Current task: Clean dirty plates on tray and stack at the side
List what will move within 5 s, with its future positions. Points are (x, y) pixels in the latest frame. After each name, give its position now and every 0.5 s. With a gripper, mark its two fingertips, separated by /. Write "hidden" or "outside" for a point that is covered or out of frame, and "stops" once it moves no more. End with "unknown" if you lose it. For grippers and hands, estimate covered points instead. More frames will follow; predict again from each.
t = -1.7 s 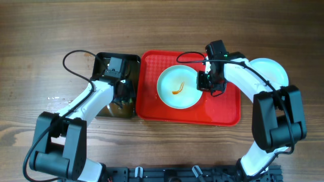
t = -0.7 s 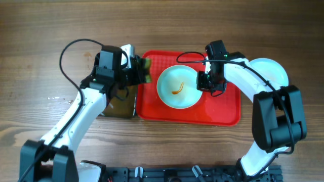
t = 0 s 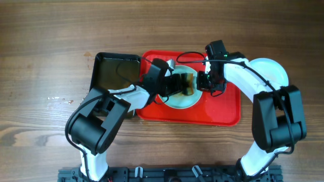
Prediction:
pale blue plate with sauce: (179, 87) (178, 88) (177, 89) (176, 89) (176, 89) (176, 89) (176, 89) (176, 89) (175, 89) (178, 84) (192, 73)
green and yellow sponge: (188, 84) (167, 88) (146, 91) (125, 95) (123, 97) (124, 95) stops
robot's left gripper: (188, 85)/(188, 85) (169, 95)/(169, 95) (132, 86)/(133, 86) (117, 97)/(131, 95) (121, 100)/(126, 99) (116, 92)/(130, 90) (116, 92)/(130, 90) (126, 84)/(126, 84) (116, 96)/(133, 95) stops
robot's right gripper: (201, 89)/(201, 89) (198, 90)/(199, 90) (197, 87)/(201, 87) (197, 87)/(202, 88) (197, 87)/(202, 88) (197, 87)/(202, 88) (197, 88)/(202, 88) (197, 88)/(202, 88) (196, 86)/(202, 87) (197, 86)/(197, 86) (218, 72)/(218, 72)

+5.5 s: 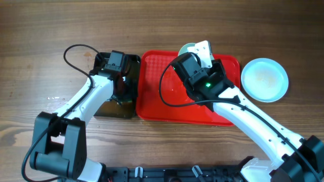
pale blue plate with sauce: (195, 62) (202, 52) (221, 58) (273, 76) (265, 79) stops
robot's left gripper: (116, 95)/(135, 93) (116, 94)/(135, 92) (116, 94)/(135, 92) (116, 94)/(135, 92) (115, 87)/(138, 85) (105, 90)/(130, 83) (96, 103)/(122, 99) stops
robot's right gripper: (215, 63)/(216, 62) (218, 50)/(218, 50) (245, 61)/(245, 61) (293, 90)/(293, 91) (249, 73)/(266, 86) (220, 79)/(247, 79) (227, 93)/(255, 92) (232, 92)/(262, 89) (233, 92)/(264, 86) (225, 93)/(253, 88) (222, 96)/(249, 91)

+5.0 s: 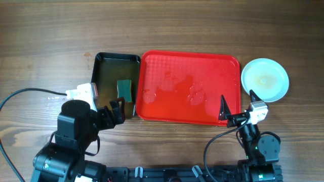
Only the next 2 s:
robot's left gripper: (96, 104)/(122, 99) (96, 104)/(122, 100) (87, 97)/(112, 95) (83, 93)/(108, 93) (87, 97)/(111, 96)

